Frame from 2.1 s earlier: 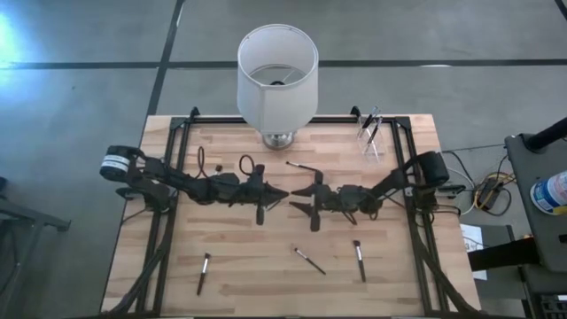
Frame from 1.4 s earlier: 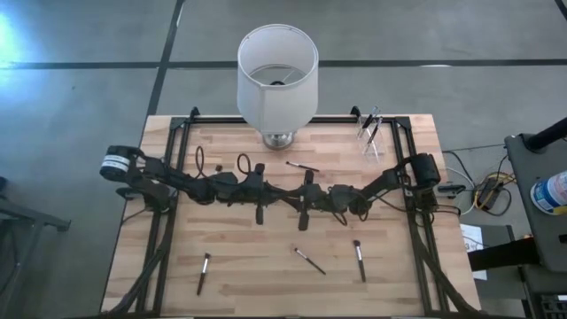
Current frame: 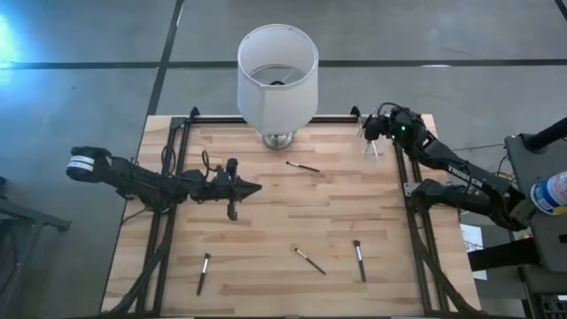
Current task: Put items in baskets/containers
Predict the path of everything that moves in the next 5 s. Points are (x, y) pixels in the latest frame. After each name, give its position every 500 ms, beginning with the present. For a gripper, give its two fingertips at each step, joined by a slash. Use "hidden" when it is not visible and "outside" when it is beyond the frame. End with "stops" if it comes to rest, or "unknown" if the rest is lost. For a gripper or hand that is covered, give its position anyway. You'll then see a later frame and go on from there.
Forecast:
robot's left gripper: (262, 187)/(262, 187) (262, 187)/(262, 187) (262, 188)/(262, 188) (262, 188)/(262, 188) (261, 195)/(261, 195) (249, 218)/(249, 218) stops
robot's right gripper: (378, 117)/(378, 117) (372, 123)/(372, 123) (374, 124)/(375, 124) (373, 121)/(379, 121) (365, 134)/(366, 134) (336, 188)/(336, 188) (304, 239)/(305, 236) (300, 258)/(303, 252) (301, 255)/(304, 250) (307, 251)/(308, 249) (316, 235)/(316, 235)

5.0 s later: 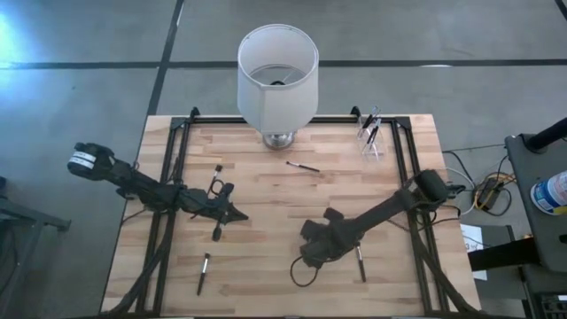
slim black and silver makeup brush: hidden (322, 233) (321, 232) (321, 231) (321, 230) hidden hidden (360, 124) (367, 124) stops
robot's right gripper: (316, 235)/(316, 235) (314, 213)/(314, 213) (306, 226)/(309, 221) (305, 227)/(306, 223) (304, 215)/(304, 215) (321, 181)/(321, 181) (371, 132)/(371, 132) (358, 117)/(358, 117) (357, 100)/(357, 100) (383, 111)/(383, 111) (378, 115)/(378, 115)

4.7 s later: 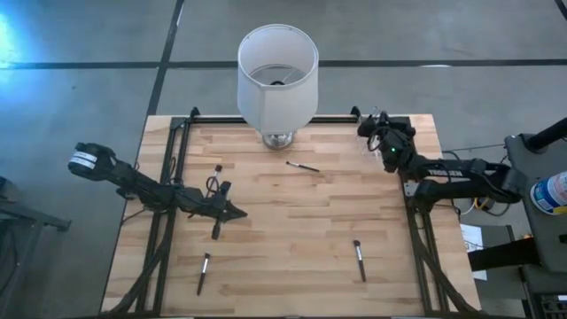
robot's left gripper: (247, 216)/(247, 216) (247, 216)/(247, 216) (248, 212)/(248, 212) (250, 213)/(250, 213) (254, 200)/(254, 204) (241, 185)/(244, 193) (217, 164)/(222, 168) (214, 166)/(220, 170) (217, 168)/(221, 171) (219, 170)/(219, 170) (224, 172)/(224, 172)
robot's right gripper: (382, 112)/(382, 112) (376, 115)/(377, 115) (371, 116)/(376, 117) (357, 127)/(360, 126) (346, 141)/(346, 141) (342, 148)/(342, 148) (337, 160)/(337, 160) stops

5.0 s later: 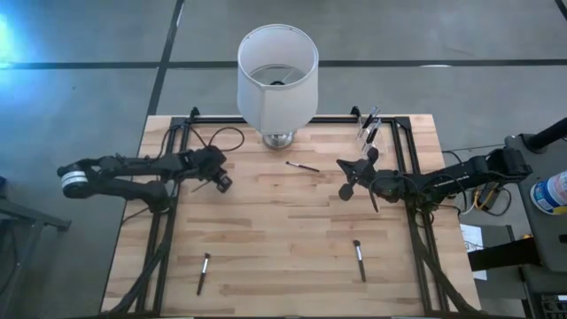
black and silver makeup brush: (208, 183) (224, 188) (256, 191) (268, 198) (276, 202) (276, 202) (276, 202) (296, 184) (342, 151) (371, 136) (376, 138)
robot's left gripper: (224, 172)/(224, 172) (240, 178)/(240, 178) (263, 188)/(263, 188) (273, 193)/(273, 193) (281, 198)/(281, 198) (281, 198)/(281, 198) (281, 197)/(281, 197) (276, 191)/(276, 193) (257, 183)/(257, 183) stops
robot's right gripper: (337, 161)/(337, 161) (336, 164)/(336, 164) (321, 185)/(321, 185) (294, 195)/(294, 193) (281, 203)/(281, 194) (279, 202)/(279, 197) (277, 200)/(277, 199) (289, 186)/(289, 186) (344, 143)/(344, 142) (378, 126)/(379, 126) (382, 132)/(382, 132)

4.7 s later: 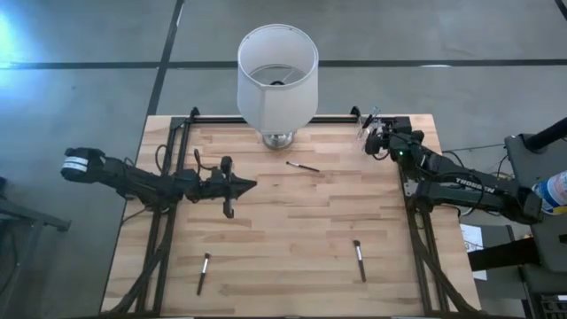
black and silver makeup brush: (376, 136) (377, 139) (378, 142) (379, 145) stops
robot's left gripper: (257, 183)/(257, 183) (257, 184)/(257, 184) (257, 184)/(257, 184) (257, 184)/(257, 184) (256, 186)/(256, 186) (251, 193)/(251, 193) (252, 196)/(252, 196) (252, 199)/(252, 199) stops
robot's right gripper: (383, 127)/(384, 127) (381, 135)/(381, 135) (379, 140)/(379, 140) (375, 139)/(380, 139) (378, 141)/(381, 141) (352, 177)/(353, 177) (353, 225)/(354, 225) (352, 254)/(361, 249) (353, 245)/(363, 242) (352, 246)/(354, 245) (337, 236)/(337, 236)

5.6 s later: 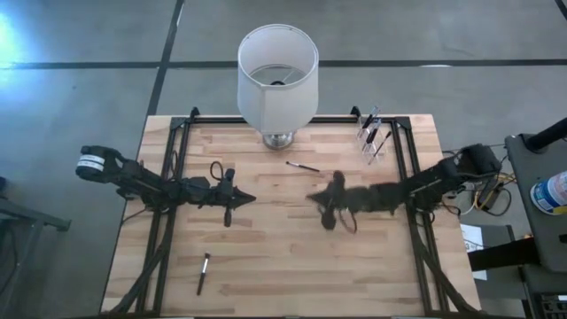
thick black and silver makeup brush: (317, 203) (370, 145) (378, 141) (385, 137) (385, 139) (384, 141) (384, 143) (382, 147) stops
robot's left gripper: (256, 199)/(256, 199) (256, 199)/(256, 199) (256, 198)/(256, 198) (256, 198)/(256, 198) (256, 198)/(256, 198) (256, 198)/(256, 198) (256, 198)/(256, 198) (255, 199)/(255, 199) (255, 205)/(255, 205) (232, 230)/(232, 230) (211, 252)/(214, 255)
robot's right gripper: (308, 198)/(308, 198) (368, 137)/(368, 137) (380, 126)/(380, 126) (386, 127)/(386, 127) (387, 130)/(388, 130) (385, 132)/(385, 132) (386, 132)/(386, 132) (383, 134)/(388, 133) (378, 133)/(383, 131) (367, 146)/(367, 146) (354, 167)/(354, 167)

